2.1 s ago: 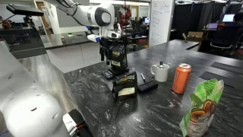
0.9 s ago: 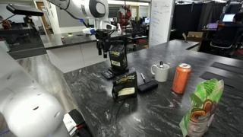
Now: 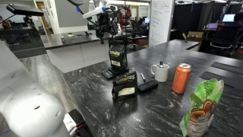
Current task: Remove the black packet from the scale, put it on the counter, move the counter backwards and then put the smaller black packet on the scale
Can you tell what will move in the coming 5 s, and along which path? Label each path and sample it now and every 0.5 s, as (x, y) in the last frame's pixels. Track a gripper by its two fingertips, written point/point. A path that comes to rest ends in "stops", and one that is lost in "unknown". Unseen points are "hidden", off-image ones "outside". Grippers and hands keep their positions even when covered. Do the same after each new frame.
large black packet: (118, 55) (118, 55) (118, 55) (118, 55) (119, 55) (119, 55) (118, 54) (119, 53) (124, 54) (128, 63) (129, 70)
gripper: (114, 42)/(104, 44) (117, 42)/(104, 44) (118, 40)/(105, 43) (123, 38)/(111, 41) (125, 40)/(117, 44) (119, 45)/(116, 47) (116, 48)/(115, 48) (117, 43)/(117, 43) (123, 42)/(123, 42) (129, 51)/(129, 51) (131, 57)/(130, 57)

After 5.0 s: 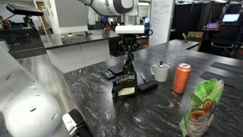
black digital scale: (115, 72) (115, 72) (115, 72) (115, 72) (115, 72) (115, 72) (115, 72) (115, 72) (115, 72) (114, 72) (109, 74)
gripper: (131, 57)/(130, 57) (132, 47)/(123, 48) (130, 28)/(117, 34) (137, 34)/(126, 39) (138, 45)/(128, 48) (139, 46)/(128, 48) (139, 52)/(129, 52) (135, 59)/(127, 57) (132, 63)/(124, 61) (125, 67)/(119, 64) (119, 69)/(114, 65)

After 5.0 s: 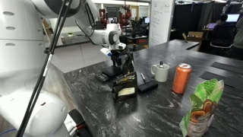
black digital scale: (109, 74) (100, 78) (97, 80) stops
gripper: (119, 69)/(114, 65) (110, 70)/(106, 66) (110, 69)/(106, 66) (120, 54)/(113, 54) (117, 42)/(109, 43) (112, 39)/(104, 38) (113, 45)/(107, 43) (115, 43)/(110, 40) (113, 52)/(110, 47) (114, 63)/(112, 57) (124, 72)/(118, 66)

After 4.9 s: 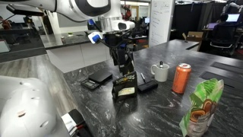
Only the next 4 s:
small black packet: (125, 86) (125, 86) (123, 84) (122, 82) (117, 77) (111, 71) (104, 65) (101, 64) (102, 67)
gripper: (123, 71)/(117, 65) (128, 77)/(120, 70) (125, 82)/(120, 77) (122, 79)/(121, 79) (112, 70)/(112, 70) (105, 59)/(105, 59) (102, 57)/(102, 57) (98, 59)/(98, 59) (101, 62)/(99, 61)

